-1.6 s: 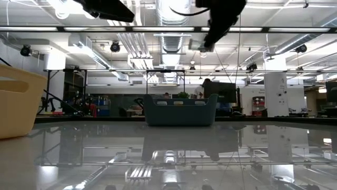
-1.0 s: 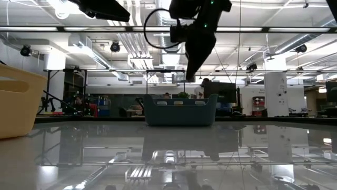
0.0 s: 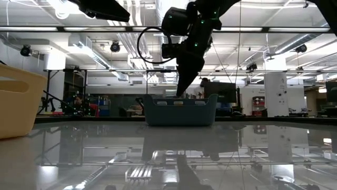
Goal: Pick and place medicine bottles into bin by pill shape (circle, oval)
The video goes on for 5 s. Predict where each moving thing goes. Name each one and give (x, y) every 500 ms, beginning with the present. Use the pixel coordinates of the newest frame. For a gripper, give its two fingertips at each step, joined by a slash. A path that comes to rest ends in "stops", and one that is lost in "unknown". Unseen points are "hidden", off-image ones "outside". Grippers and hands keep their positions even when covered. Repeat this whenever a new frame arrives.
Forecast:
clear medicine bottle: (175, 94) (173, 98) (171, 101) hidden hidden hidden hidden hidden hidden hidden hidden
robot's right gripper: (178, 96)/(178, 96) (177, 100)/(177, 100) (175, 103)/(175, 103) (175, 104)/(176, 103) (181, 86)/(181, 86) (193, 90)/(193, 90) (198, 95)/(198, 95) (198, 97)/(198, 97) (200, 99)/(200, 99) (200, 103)/(200, 103) (199, 103)/(199, 103)

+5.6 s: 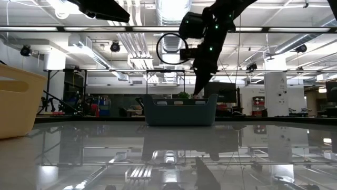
robot's left gripper: (126, 19)/(127, 17) (126, 19)/(127, 17) (126, 19)/(127, 17) (126, 19)/(127, 17) (128, 18)/(129, 16) (132, 16)/(131, 4) (84, 45)/(81, 28) outside outside outside outside
robot's right gripper: (195, 95)/(195, 95) (194, 75)/(194, 75) (194, 71)/(194, 71) (195, 68)/(195, 68) (204, 54)/(204, 54) (217, 35)/(217, 35) (224, 25)/(224, 25) (225, 28)/(225, 28) (226, 32)/(226, 32) stops

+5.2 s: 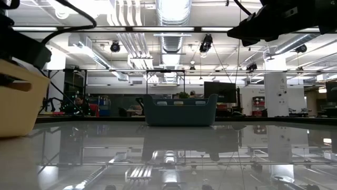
clear medicine bottle: hidden hidden hidden hidden (65, 6) (68, 1) hidden hidden hidden hidden (101, 5)
robot's left gripper: outside outside outside (21, 65)/(15, 64) (69, 10)/(66, 8) outside outside outside outside outside outside
robot's right gripper: (227, 33)/(227, 33) (227, 33)/(227, 33) (227, 33)/(227, 33) (226, 33)/(226, 33) (208, 24)/(208, 24) outside/(151, 3) outside outside outside outside outside

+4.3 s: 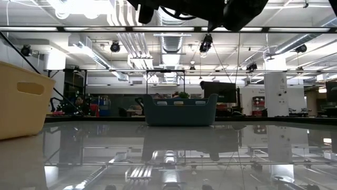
clear medicine bottle: hidden hidden (101, 6) (103, 9) (104, 12) (77, 6) (5, 54) hidden hidden hidden hidden
robot's left gripper: outside outside outside outside outside outside (12, 52)/(4, 48) (20, 82)/(13, 83) (24, 84)/(16, 86) (11, 62)/outside outside
robot's right gripper: outside outside outside/(103, 3) (102, 1)/(103, 6) (102, 1)/(103, 6) (108, 6)/(111, 19) (118, 14)/(120, 29) (118, 13)/(120, 29) (117, 9)/(119, 25) (143, 8)/(142, 21) (225, 14)/(217, 22)

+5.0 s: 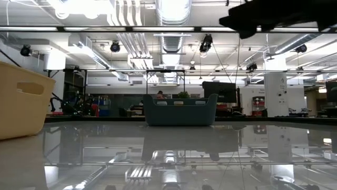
robot's left gripper: outside (101, 3)/(101, 3) (83, 16)/(83, 16) (82, 42)/(82, 42) (84, 56)/(84, 56) (84, 63)/(84, 63) (84, 68)/(84, 68) stops
robot's right gripper: (225, 14)/(217, 22) (249, 21)/(243, 26) (263, 23)/(257, 27) (272, 18)/(263, 25) (271, 18)/(261, 29) stops

